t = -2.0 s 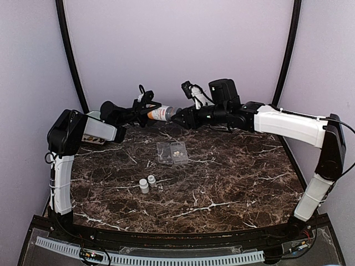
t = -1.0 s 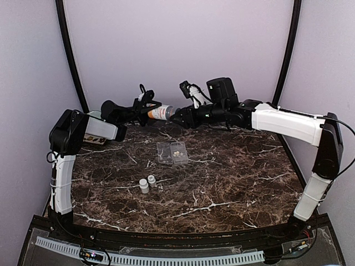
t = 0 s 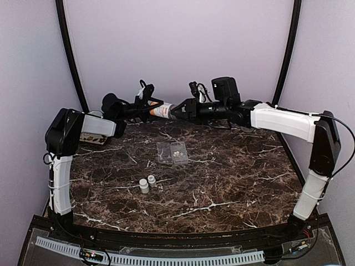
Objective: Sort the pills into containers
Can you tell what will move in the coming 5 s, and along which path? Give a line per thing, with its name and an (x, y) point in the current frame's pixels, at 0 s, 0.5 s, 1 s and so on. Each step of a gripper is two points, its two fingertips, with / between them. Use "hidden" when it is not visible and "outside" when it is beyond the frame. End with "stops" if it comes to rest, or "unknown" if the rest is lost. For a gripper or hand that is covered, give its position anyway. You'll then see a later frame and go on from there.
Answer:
orange pill bottle with grey cap: (163, 110) (161, 103) (162, 99) (166, 105) (172, 112) stops
robot's left gripper: (167, 113)/(164, 105) (163, 103)/(162, 99) (164, 98)/(162, 95) (173, 110)/(170, 105) (174, 112)/(170, 107) stops
robot's right gripper: (171, 112)/(178, 116) (173, 101)/(173, 113) (174, 97)/(170, 109) (171, 98)/(168, 113) (171, 99)/(171, 115) (176, 95)/(177, 110) (179, 95)/(183, 107) (194, 89)/(205, 93) (188, 120)/(202, 112) (184, 124)/(199, 113) (180, 125)/(194, 113)

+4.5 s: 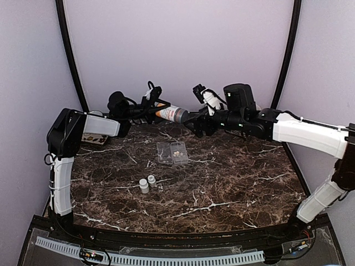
robot's right gripper: (184, 124)/(199, 113) (180, 125)/(194, 113) (177, 125)/(191, 113) (176, 124)/(190, 113) (176, 121)/(186, 112) (178, 108)/(185, 110) (181, 101)/(179, 116) (185, 93)/(184, 113) (184, 96)/(197, 101) (182, 109)/(199, 104) (177, 117)/(193, 111)

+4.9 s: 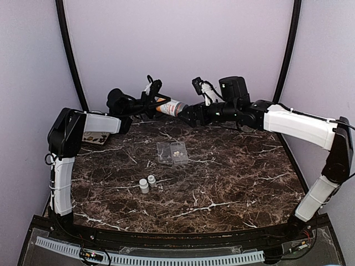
orange pill bottle with grey cap: (171, 108) (170, 107) (170, 107) (171, 107) (171, 106) (173, 104) (178, 98) (187, 94) (211, 120) (238, 144) (243, 162)
robot's left gripper: (174, 108)/(170, 101) (174, 109)/(170, 101) (173, 109)/(169, 101) (174, 108)/(171, 101) (173, 105)/(170, 99) (174, 104)/(169, 97) (171, 102)/(165, 94) (163, 102)/(165, 94) (149, 113)/(157, 107) (136, 116)/(148, 113) (133, 123)/(145, 121)
robot's right gripper: (178, 116)/(193, 110) (176, 113)/(188, 108) (176, 111)/(183, 110) (181, 106)/(181, 117) (183, 104)/(180, 116) (184, 102)/(182, 114) (186, 97)/(186, 108) (191, 92)/(196, 100) (211, 115)/(222, 116) (235, 141)/(247, 139) (240, 159)/(251, 157)

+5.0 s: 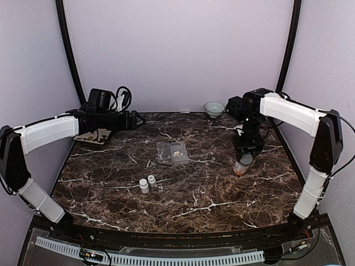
robot's left gripper: (133, 123)/(145, 122) (133, 123)/(145, 122) (133, 124)/(146, 122) (132, 120)/(145, 119) (125, 119)/(142, 116) (120, 128)/(137, 126) (117, 136)/(130, 132) (117, 137)/(128, 133) (115, 137)/(125, 133) stops
robot's right gripper: (239, 160)/(251, 158) (239, 161)/(250, 160) (236, 160)/(250, 158) (234, 151)/(252, 149) (233, 114)/(254, 114) (205, 108)/(221, 106) (164, 140)/(176, 133) (147, 153)/(157, 147) (149, 168)/(158, 162) (151, 175)/(159, 169) (153, 184)/(161, 177)

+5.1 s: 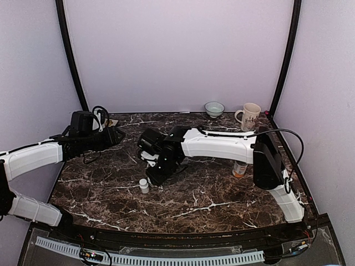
small white pill bottle: (151, 181) hidden hidden hidden hidden hidden hidden (162, 146) (161, 135) (160, 131) (159, 126)
robot's left gripper: (115, 139)/(124, 134) (114, 139)/(123, 134) (114, 139)/(123, 134) (114, 139)/(123, 134) (114, 139)/(123, 134) (114, 139)/(123, 134) (116, 139)/(128, 132) (136, 129)/(141, 122) (153, 125)/(151, 120) (156, 126)/(152, 121) (157, 128)/(153, 123)
robot's right gripper: (153, 184)/(161, 177) (151, 184)/(158, 177) (150, 183)/(157, 176) (149, 181)/(155, 175) (149, 183)/(155, 177) (149, 181)/(153, 177) (152, 178)/(156, 175) (163, 131)/(168, 130) (163, 130)/(167, 132) (161, 121)/(165, 123) (162, 120)/(165, 122)

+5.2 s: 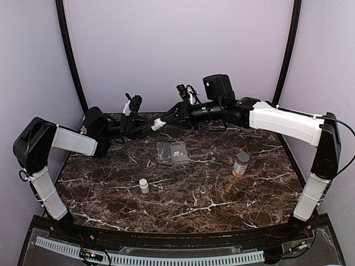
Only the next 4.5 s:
small white pill bottle: (158, 124) (158, 123) (159, 124) (160, 127) (161, 129) (162, 131) (161, 127) (161, 124) (163, 121) (161, 118)
robot's left gripper: (157, 128)/(153, 123) (158, 127)/(155, 123) (158, 126)/(155, 123) (161, 129)/(158, 125) (161, 130)/(158, 125) (163, 130)/(160, 126) (162, 128)/(159, 124) (161, 125)/(158, 121) (161, 122)/(158, 118) (161, 120)/(158, 116)
robot's right gripper: (162, 119)/(165, 122) (161, 119)/(164, 121) (161, 119)/(164, 121) (166, 124)/(169, 124) (166, 132)/(169, 128) (169, 135)/(173, 129) (174, 139)/(180, 130) (179, 127)/(188, 119) (173, 112)/(180, 115) (168, 115)/(173, 121)

